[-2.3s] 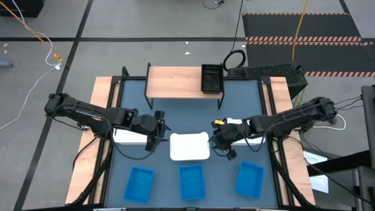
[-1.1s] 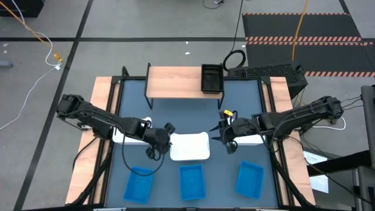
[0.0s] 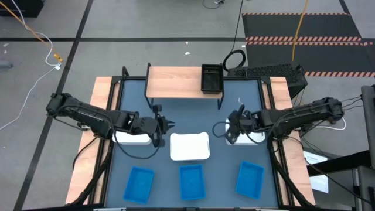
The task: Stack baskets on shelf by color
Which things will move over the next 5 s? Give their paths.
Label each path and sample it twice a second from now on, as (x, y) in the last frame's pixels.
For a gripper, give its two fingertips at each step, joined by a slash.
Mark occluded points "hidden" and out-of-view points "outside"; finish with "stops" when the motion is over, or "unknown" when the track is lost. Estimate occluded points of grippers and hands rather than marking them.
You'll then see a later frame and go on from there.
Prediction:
white plastic basket: (246, 132) (245, 132) (241, 132) (229, 125) (246, 87) (194, 53) (186, 68) (185, 72) (186, 77) stops
robot's left gripper: (175, 122)/(175, 124) (171, 119)/(171, 124) (165, 118)/(167, 127) (163, 119)/(165, 128) (163, 122)/(164, 131) (159, 117)/(161, 126) (154, 117)/(157, 125) stops
robot's right gripper: (227, 129)/(230, 125) (220, 130)/(225, 127) (225, 141)/(228, 139) (224, 140)/(224, 140) (236, 108)/(236, 108) (196, 79)/(196, 79) (191, 89)/(191, 89) (189, 93)/(189, 93) (190, 97)/(190, 95) (192, 92)/(192, 89) (190, 93)/(191, 86)

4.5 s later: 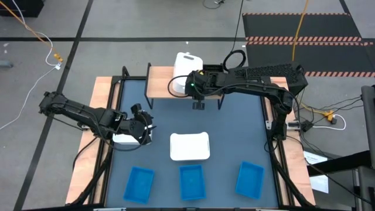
white plastic basket: (190, 147) (190, 147) (190, 147) (190, 147) (190, 147) (192, 145) (193, 144) (193, 144) (197, 141) (203, 138) (202, 137)
robot's left gripper: (153, 118)/(156, 126) (153, 118)/(156, 126) (153, 118)/(155, 126) (154, 116)/(157, 124) (160, 131)/(163, 140) (161, 145)/(162, 154) (174, 150)/(174, 159) (161, 139)/(163, 148) (156, 135)/(159, 143) stops
robot's right gripper: (192, 92)/(192, 89) (190, 93)/(191, 86) (193, 84)/(196, 76) (194, 128)/(195, 120) (189, 160)/(190, 153) (205, 162)/(205, 154) (212, 135)/(215, 128) (174, 149)/(177, 142) (177, 159)/(180, 152) (197, 156)/(198, 153) (206, 165)/(206, 165)

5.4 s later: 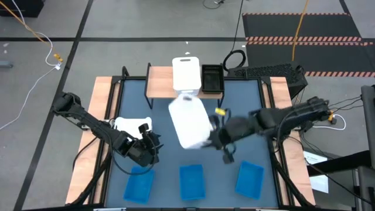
white plastic basket: (190, 122) (186, 64) (190, 61) (192, 63) (192, 63) (192, 63) (190, 68) (187, 72) stops
robot's left gripper: (161, 136)/(164, 144) (165, 133)/(168, 141) (165, 135)/(167, 143) (164, 135)/(167, 143) (164, 134)/(166, 142) (162, 134)/(165, 142) (162, 134)/(165, 142) (151, 134)/(155, 142) (142, 137)/(147, 143) (141, 133)/(145, 140) (139, 138)/(140, 146)
robot's right gripper: (201, 145)/(201, 145) (191, 91)/(191, 90) (196, 85)/(196, 85) (196, 85)/(196, 85) (197, 82)/(197, 78) (196, 83)/(196, 78) (195, 84)/(195, 76) (189, 102)/(190, 95) (171, 131)/(171, 125) (162, 138)/(163, 132) (152, 143)/(153, 134)

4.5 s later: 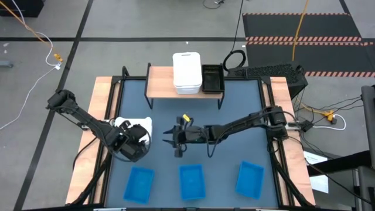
white plastic basket: (132, 131) (138, 131) (143, 131) (149, 130) (154, 130) (154, 130) (156, 130) (166, 130) (176, 131) (190, 130) (190, 130)
robot's left gripper: (141, 133)/(145, 140) (139, 138)/(140, 146) (147, 142)/(147, 144) (170, 130)/(170, 131) (167, 129)/(168, 133) (149, 132)/(150, 137) (143, 107)/(145, 111) (140, 103)/(143, 107) (141, 107)/(143, 111) (142, 107)/(144, 111) (144, 106)/(146, 109)
robot's right gripper: (162, 138)/(163, 132) (152, 143)/(153, 134) (162, 135)/(163, 126) (178, 127)/(180, 117) (183, 124)/(185, 115) (172, 130)/(174, 121) (148, 142)/(150, 134) (155, 141)/(156, 135) (175, 144)/(174, 144) (199, 142)/(197, 136) (175, 133)/(179, 127)

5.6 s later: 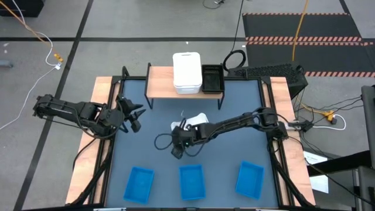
white plastic basket: (190, 130) (190, 144) (177, 139) (185, 80) (189, 57) (190, 58) (190, 60) (187, 69) stops
robot's left gripper: (143, 106)/(146, 109) (144, 107)/(146, 111) (144, 107)/(146, 111) (143, 104)/(146, 108) (142, 101)/(145, 104) (143, 101)/(145, 104) (143, 101)/(145, 104) (143, 101)/(145, 104) (143, 102)/(146, 106) (147, 103)/(149, 107) (178, 120)/(179, 125)
robot's right gripper: (173, 145)/(176, 141) (184, 164)/(184, 163) (194, 158)/(194, 158) (192, 87)/(192, 86) (202, 78)/(202, 78) (201, 81)/(201, 81) (199, 82)/(198, 81) (201, 81)/(197, 74) (201, 112)/(201, 107) (226, 157)/(227, 152) (239, 195)/(239, 190)

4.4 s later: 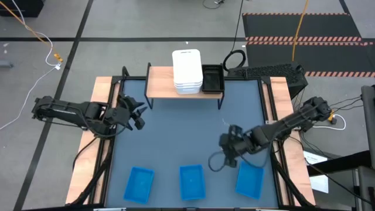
blue plastic basket: (250, 179) (250, 179) (250, 177) (251, 174) (250, 173) (236, 163) (199, 141) (164, 110) (156, 85) (161, 79) (160, 80)
robot's left gripper: (145, 103)/(147, 107) (174, 118)/(175, 122) (179, 121)/(180, 126) (179, 122)/(179, 130) (182, 131)/(182, 139) (183, 134)/(183, 142) (184, 135)/(183, 144) (149, 114)/(152, 122) (139, 100)/(144, 107) (137, 95)/(142, 101) (137, 95)/(142, 101)
robot's right gripper: (221, 149)/(222, 145) (237, 189)/(237, 185) (244, 202)/(246, 197) (249, 193)/(250, 188) (251, 193)/(251, 188) (235, 181)/(235, 181) (198, 155)/(198, 155) (168, 130)/(168, 130) (161, 92)/(161, 92) stops

